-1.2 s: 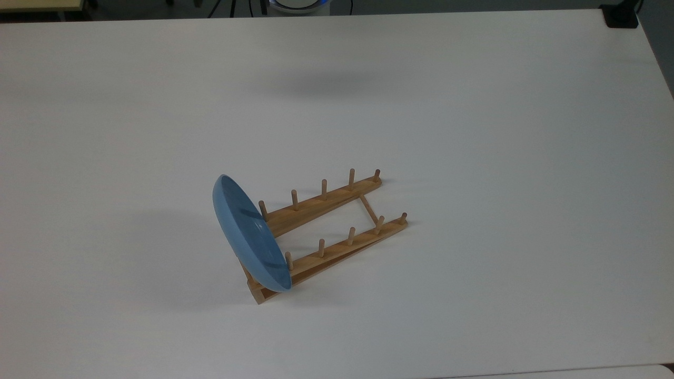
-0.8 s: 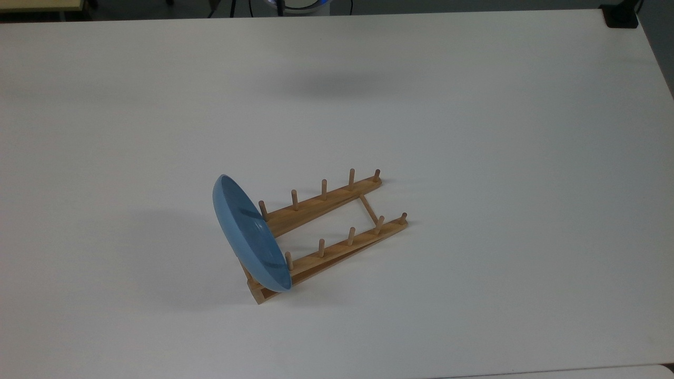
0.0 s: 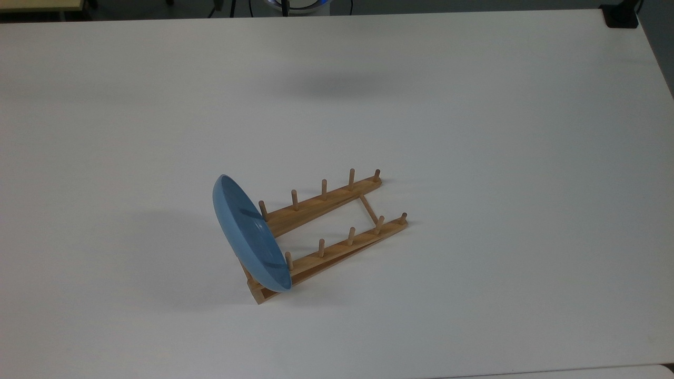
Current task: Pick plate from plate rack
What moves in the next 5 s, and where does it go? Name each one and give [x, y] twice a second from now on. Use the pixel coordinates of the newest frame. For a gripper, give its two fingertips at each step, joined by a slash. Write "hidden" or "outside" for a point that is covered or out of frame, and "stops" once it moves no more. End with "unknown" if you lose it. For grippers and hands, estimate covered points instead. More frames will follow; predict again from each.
blue plate: [252, 233] [252, 233] [252, 233] [252, 233] [252, 233] [252, 233] [252, 233] [253, 233] [263, 234] [272, 232] [269, 209]
wooden plate rack: [315, 234] [315, 234] [315, 234] [315, 234] [315, 234] [315, 234] [315, 234] [315, 234] [327, 228] [340, 223] [338, 225]
gripper: [236, 13]/[294, 16] [236, 13]/[294, 16] [236, 14]/[295, 15] [225, 18]/[285, 11] [186, 35]/[251, 32] [158, 88]/[227, 93] [179, 162]/[234, 172] [210, 196]/[243, 202] [228, 202]/[238, 204] [228, 200]/[233, 201] [215, 179]/[220, 180]

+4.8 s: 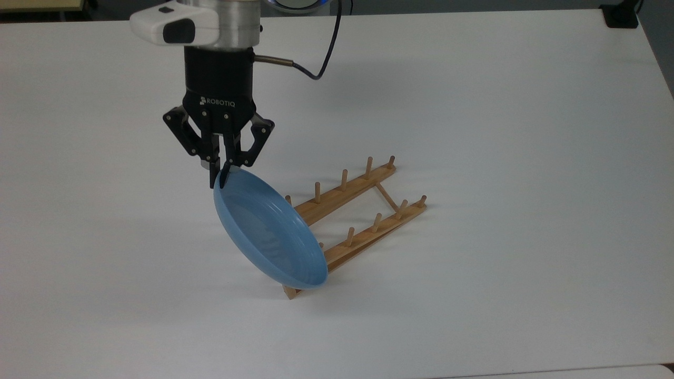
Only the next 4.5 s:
blue plate: [271, 227] [265, 178] [253, 97] [241, 77] [227, 110] [216, 107] [211, 111] stops
gripper: [219, 189]/[224, 190] [217, 138]/[221, 139] [210, 78]/[215, 78] [213, 80]/[217, 78] [211, 114]/[214, 113] [201, 115]/[205, 114] [191, 128]/[213, 122] [164, 120]/[206, 111] [164, 70]/[213, 59] [214, 31]/[268, 29]

